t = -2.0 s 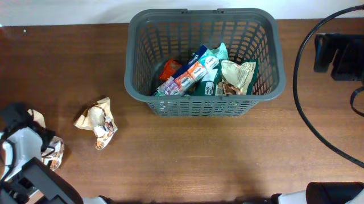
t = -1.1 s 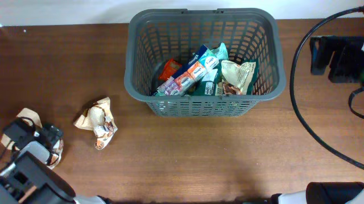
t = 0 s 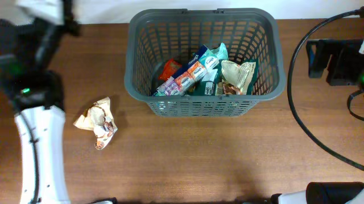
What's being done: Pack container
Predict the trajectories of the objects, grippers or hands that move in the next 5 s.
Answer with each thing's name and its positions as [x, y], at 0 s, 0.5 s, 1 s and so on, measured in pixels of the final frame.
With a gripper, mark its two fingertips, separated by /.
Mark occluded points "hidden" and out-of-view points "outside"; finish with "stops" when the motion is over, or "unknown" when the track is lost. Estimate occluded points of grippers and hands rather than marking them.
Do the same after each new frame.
tan and brown snack pouch: hidden hidden [184, 44] [176, 55] stops
crumpled tan snack pouch: [98, 122] [98, 122] [98, 122] [98, 122] [98, 122] [98, 122] [98, 122] [100, 118] [100, 109] [169, 5] [192, 35]
robot's left gripper: outside [181, 23]/[182, 25] [177, 16]/[189, 42] outside [55, 97]/[87, 88] [89, 115]/[112, 98] [92, 134]/[112, 117] [103, 125]/[110, 121] [93, 89]/[96, 88] outside [202, 35]/[207, 45]
robot's right gripper: [309, 44]/[358, 42] [306, 45]/[355, 42] [306, 45]/[355, 42] [306, 45]/[355, 42] [305, 45]/[354, 42] [304, 44]/[352, 41] stops

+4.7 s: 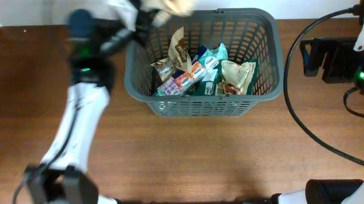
crumpled tan snack pouch: [169, 5] [203, 51] [215, 68] stops
robot's left gripper: [168, 6]/[171, 9] [198, 32]/[211, 54] outside outside/[38, 6] outside/[34, 3] outside/[28, 10] outside/[30, 44] [43, 107]/[74, 91] [65, 125]/[90, 109] [68, 127]/[93, 111] [70, 128]/[95, 113]
robot's right gripper: [302, 44]/[350, 41] [302, 44]/[349, 41] [336, 44]/outside outside outside [316, 152]/outside [279, 128]/[310, 133] [273, 131]/[301, 136] [275, 132]/[303, 138] [274, 132]/[302, 138] [258, 135]/[288, 132]

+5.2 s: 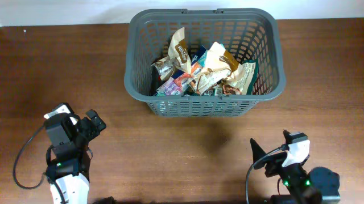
robot's left gripper: [71, 129]/[95, 113] [71, 129]/[95, 113] [71, 129]/[95, 113] [71, 129]/[95, 113] [71, 129]/[95, 113] [75, 119]/[103, 107] [89, 106]/[122, 108] [86, 115]/[120, 120] [89, 118]/[120, 118] [92, 127]/[121, 123] [92, 127]/[121, 123]
robot's right gripper: [253, 137]/[283, 130] [257, 119]/[290, 111] [252, 122]/[283, 116] [250, 125]/[280, 119] stops

